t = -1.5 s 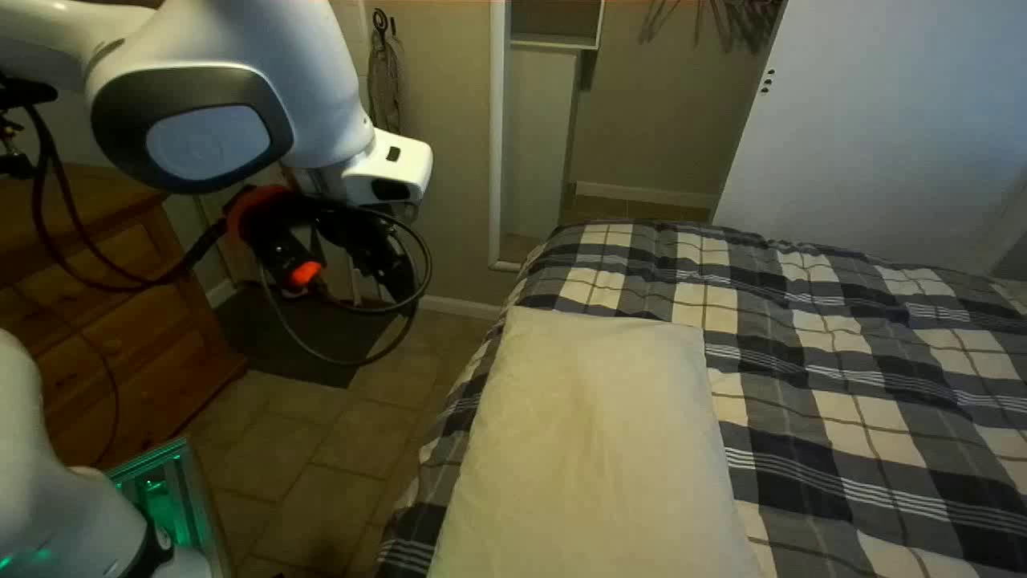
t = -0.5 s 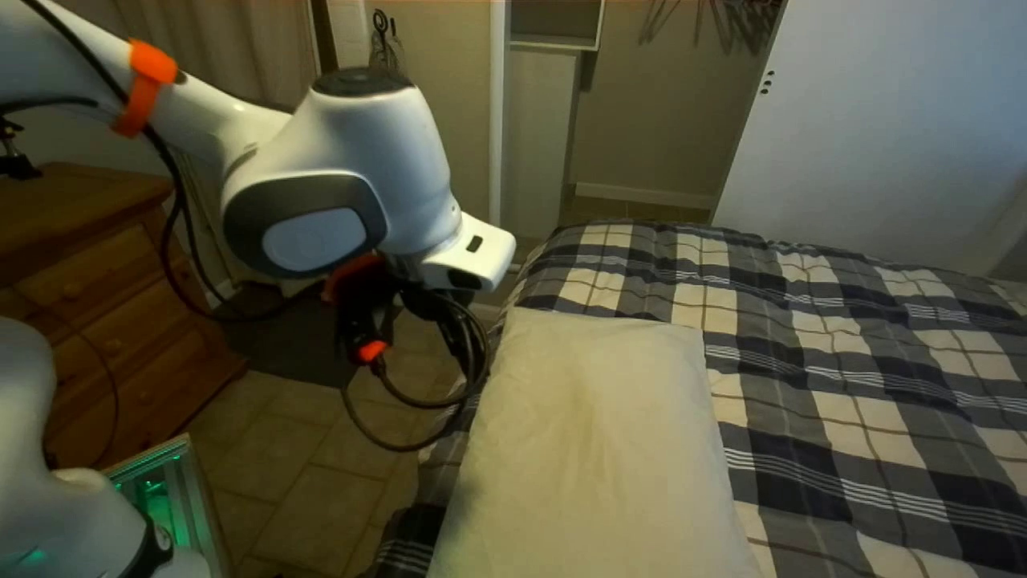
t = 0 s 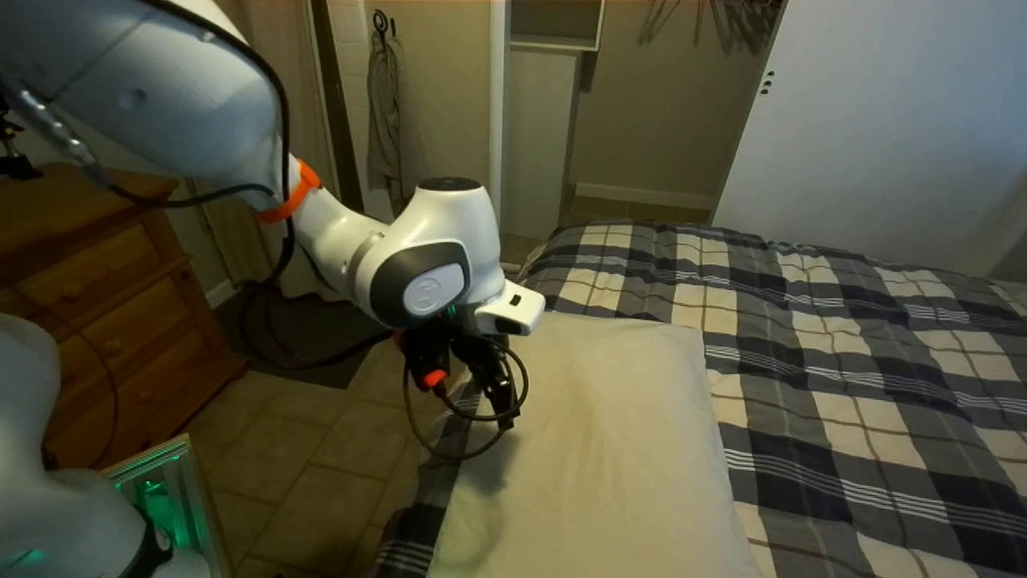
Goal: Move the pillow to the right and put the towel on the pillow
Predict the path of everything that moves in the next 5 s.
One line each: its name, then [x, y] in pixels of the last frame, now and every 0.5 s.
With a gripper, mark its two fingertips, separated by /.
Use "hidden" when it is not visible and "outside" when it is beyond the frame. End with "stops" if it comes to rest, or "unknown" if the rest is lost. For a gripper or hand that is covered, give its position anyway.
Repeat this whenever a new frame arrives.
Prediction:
white pillow: [592, 458] [592, 458] [592, 458] [592, 458] [592, 458] [592, 458] [594, 457] [602, 455] [618, 453] stops
gripper: [508, 425]/[486, 389] [506, 430]/[482, 402] [500, 433]/[474, 411] [494, 437]/[466, 419] [498, 424]/[466, 417] [508, 415]/[476, 414] [511, 413]/[497, 413] [527, 400]/[524, 400] [571, 381]/[569, 381] stops

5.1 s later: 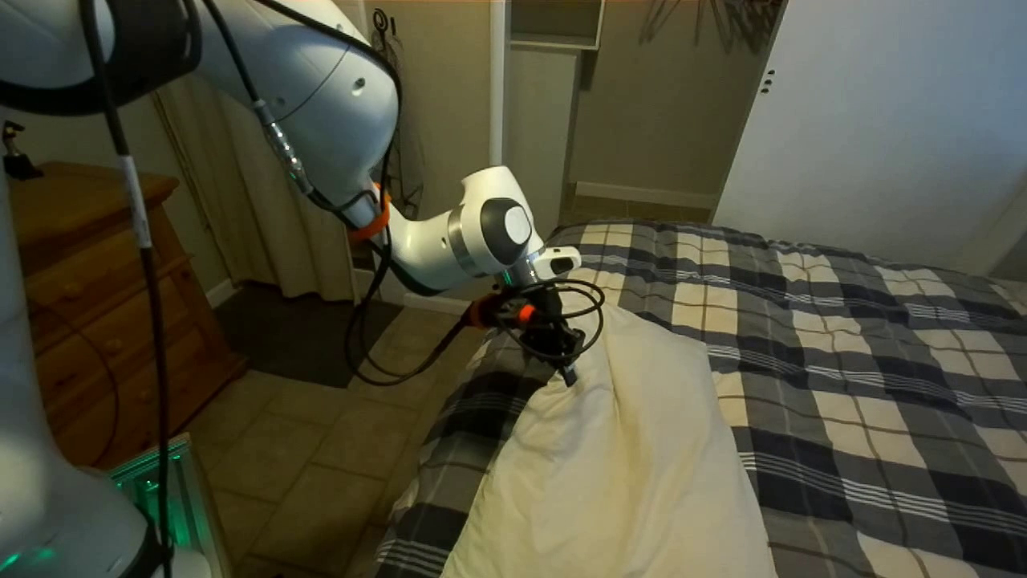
white pillow: [619, 453] [633, 450] [647, 446] [663, 443] [661, 443] [704, 429] [749, 419] [788, 416] [814, 416] [815, 416] [841, 422]
gripper: [572, 381]/[569, 381] [576, 379]/[573, 378] [647, 357]/[644, 357] [677, 350]/[673, 351] [674, 349]/[670, 350] [741, 337]/[737, 339] [827, 341]/[823, 343] [869, 327]/[864, 328] [878, 327]/[873, 328] [879, 327]/[874, 329] [905, 333]/[900, 335]

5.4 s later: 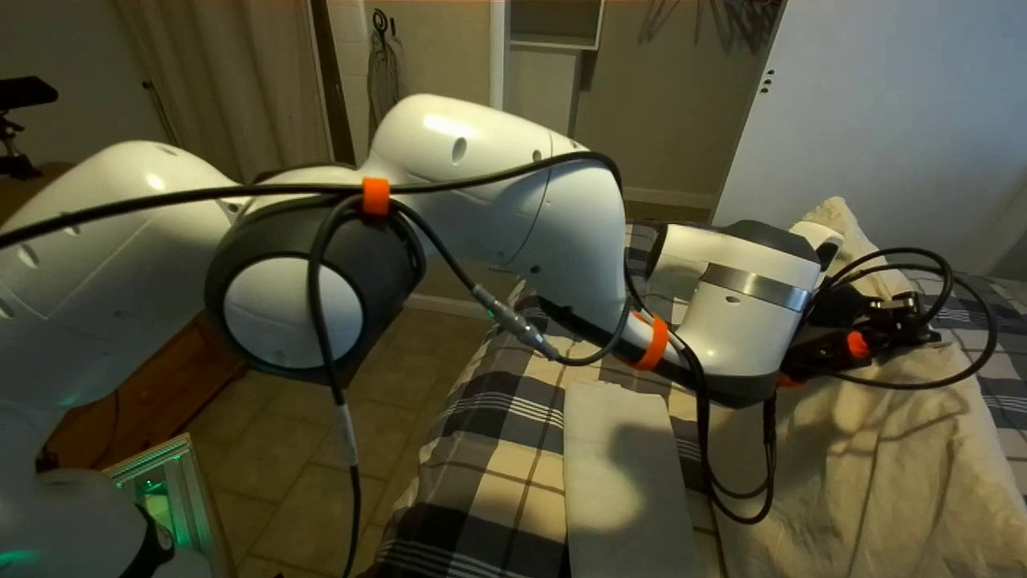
white pillow: [860, 432] [884, 451] [887, 478] stops
gripper: [934, 341]/[923, 344] [977, 330]/[923, 341] [924, 364]/[849, 369] [871, 393]/[795, 392] [849, 431]/[772, 424] [831, 471]/[761, 465] [823, 502]/[757, 497] [826, 511]/[762, 506] [819, 519]/[775, 515] [802, 519]/[792, 518] [799, 505]/[794, 505]

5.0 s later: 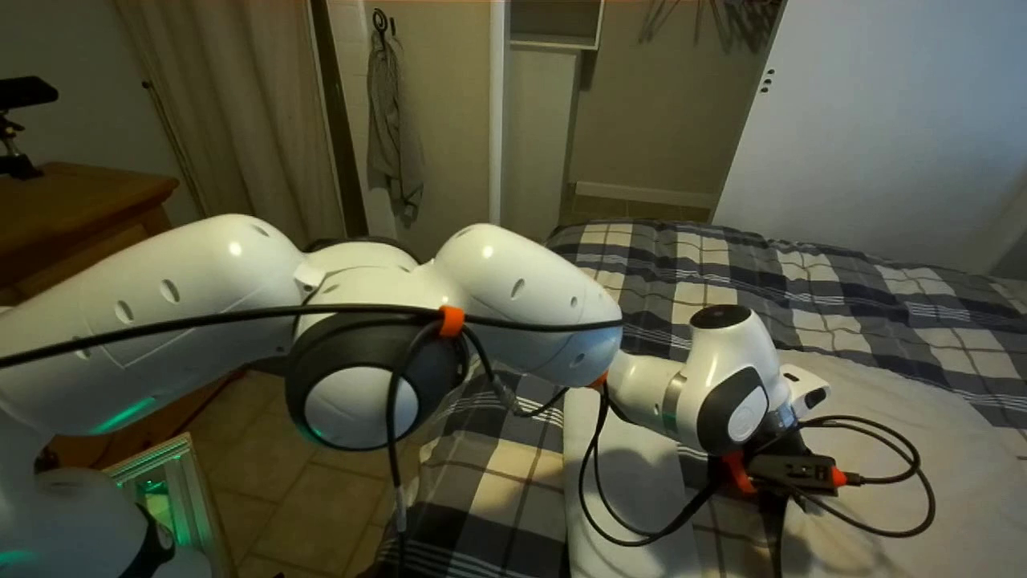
white pillow: [894, 477] [875, 475] [853, 473] [836, 473] [826, 473] stops
gripper: [799, 505]/[794, 505] [776, 492]/[771, 492] [750, 490]/[745, 490] [727, 486]/[722, 486] [718, 480]/[695, 478] [691, 450]/[638, 441] [691, 448]/[631, 438] [679, 431]/[622, 425] [650, 438]/[598, 429] [633, 449]/[582, 439] [612, 449]/[564, 438]

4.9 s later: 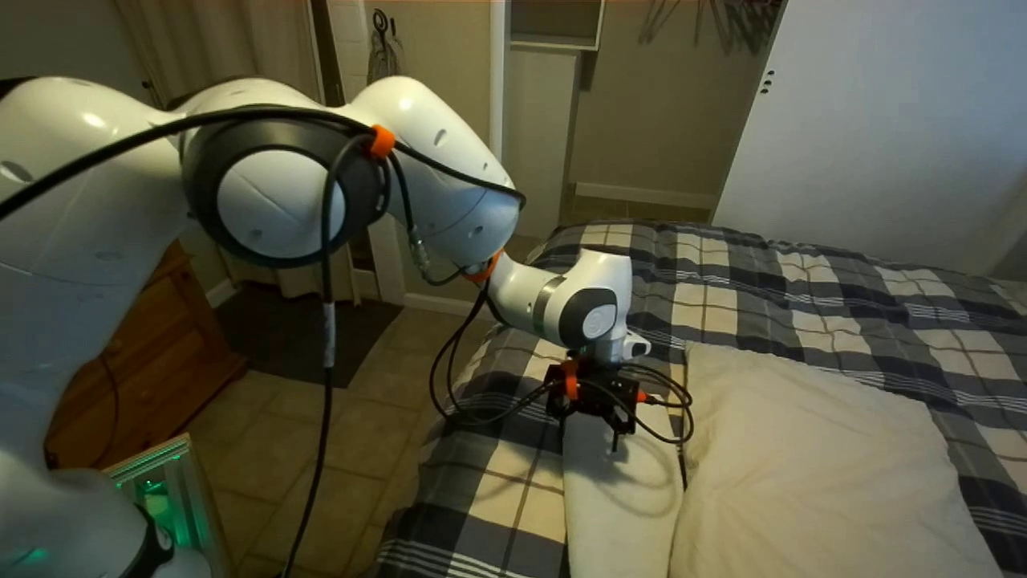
small white towel: [626, 490] [626, 490] [626, 490] [626, 490] [626, 490] [626, 490] [621, 482] [617, 474] [604, 456] [614, 435] [655, 416]
gripper: [614, 449]/[565, 438] [608, 454]/[560, 442] [607, 457]/[560, 446] [600, 461]/[573, 455] [598, 460]/[576, 454] [590, 458]/[586, 457] [594, 444]/[591, 444] [600, 412]/[596, 412] [610, 388]/[606, 388] [629, 366]/[624, 366] [676, 342]/[670, 343]

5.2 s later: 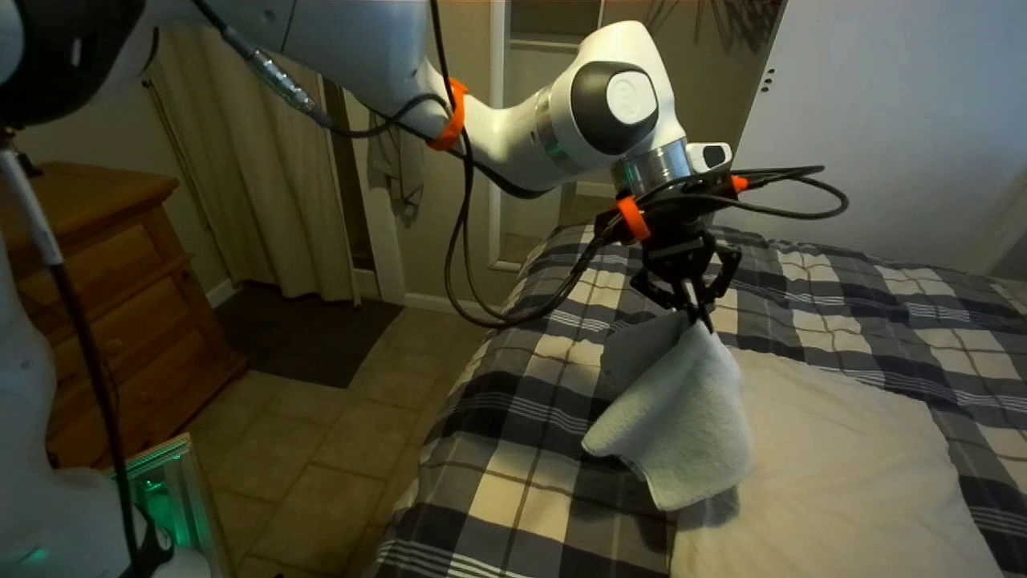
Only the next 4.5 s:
small white towel: [674, 409] [752, 430] [816, 449] [875, 466] [879, 478] [851, 491] [830, 495] stops
gripper: [709, 331]/[702, 332] [793, 325]/[786, 328] [845, 347]/[838, 351] [928, 357]/[920, 361] [931, 382]/[923, 385] [902, 405]/[881, 412] [831, 339]/[775, 356] [763, 308]/[696, 313] [732, 300]/[677, 299] [704, 304]/[661, 301]

